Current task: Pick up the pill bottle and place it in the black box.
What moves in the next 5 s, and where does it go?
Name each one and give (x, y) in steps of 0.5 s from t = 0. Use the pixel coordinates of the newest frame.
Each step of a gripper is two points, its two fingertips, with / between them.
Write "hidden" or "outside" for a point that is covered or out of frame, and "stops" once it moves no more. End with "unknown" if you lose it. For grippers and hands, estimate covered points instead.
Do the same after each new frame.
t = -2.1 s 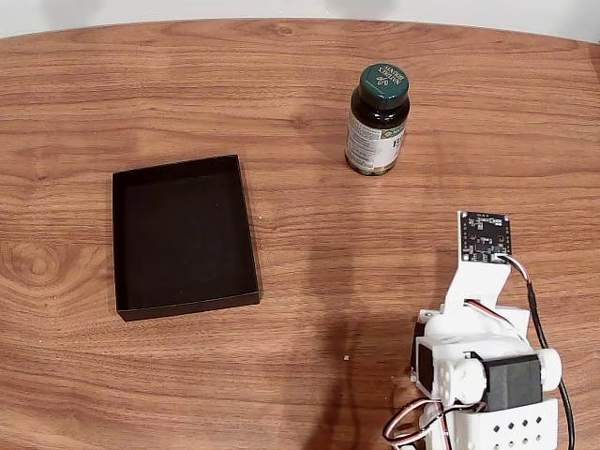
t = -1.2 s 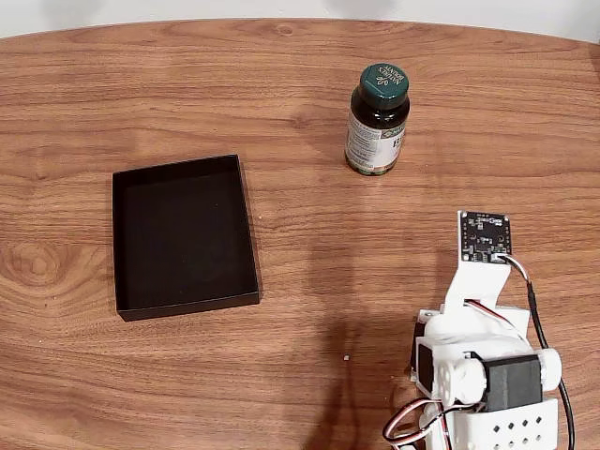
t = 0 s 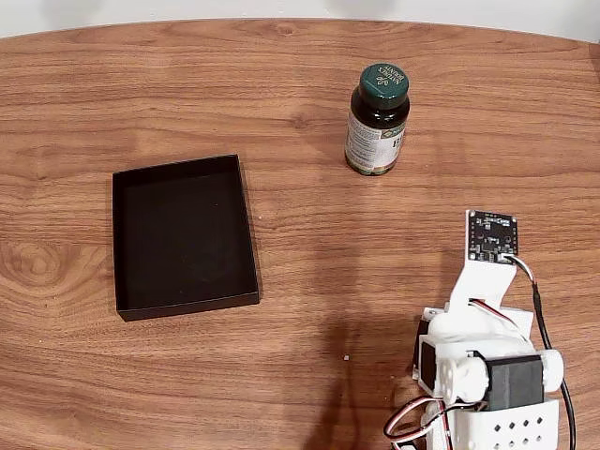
gripper: (458, 222)/(458, 223) (458, 222)/(458, 223) (458, 222)/(458, 223) (458, 222)/(458, 223) (460, 220)/(459, 232) (471, 189)/(465, 215) (508, 112)/(495, 146) (505, 87)/(487, 122) (470, 82)/(454, 117) (466, 63)/(452, 96) (458, 54)/(446, 86)

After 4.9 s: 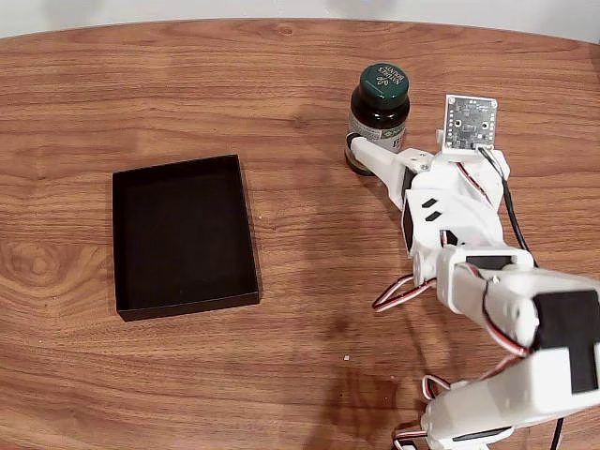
pill bottle with green cap: (377, 120) (377, 120) (377, 120) (374, 115) (352, 128) (310, 131) (259, 132) (199, 174) (170, 185) (165, 188) (166, 192)
gripper: (460, 54)/(447, 87) (446, 51)/(434, 81) (432, 43)/(423, 70) (415, 38)/(410, 58) (391, 47)/(388, 64) (348, 40)/(344, 56) (305, 32)/(294, 45) (230, 80)/(215, 93) (188, 98)/(177, 110) (187, 96)/(178, 110) (183, 110)/(175, 122)

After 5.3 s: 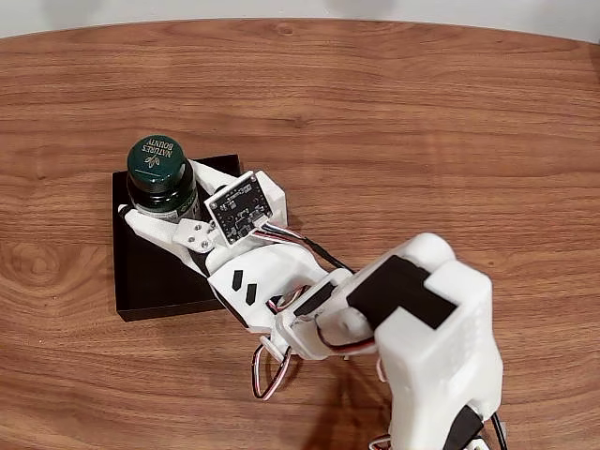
gripper: (183, 115)/(175, 128) (183, 126)/(176, 139) (184, 130)/(176, 143) (192, 139)/(182, 157) (201, 146)/(190, 169) (208, 149)/(201, 174) (216, 139)/(211, 160) (282, 115)/(280, 125) (370, 118)/(370, 118) (402, 199)/(402, 200) (420, 220)/(420, 220)

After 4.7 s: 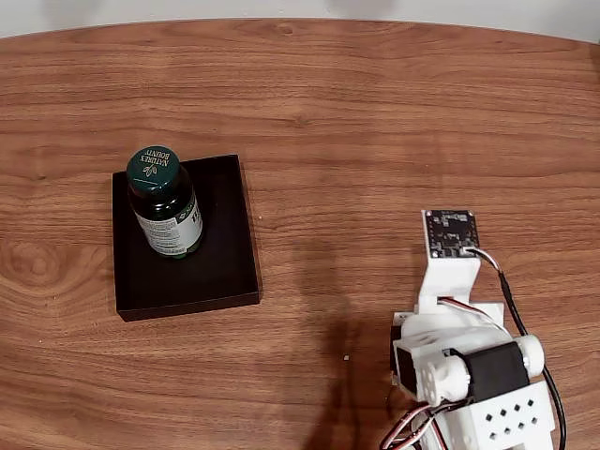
gripper: (411, 217)/(411, 217) (421, 220)/(421, 220) (431, 222)/(431, 222) stops

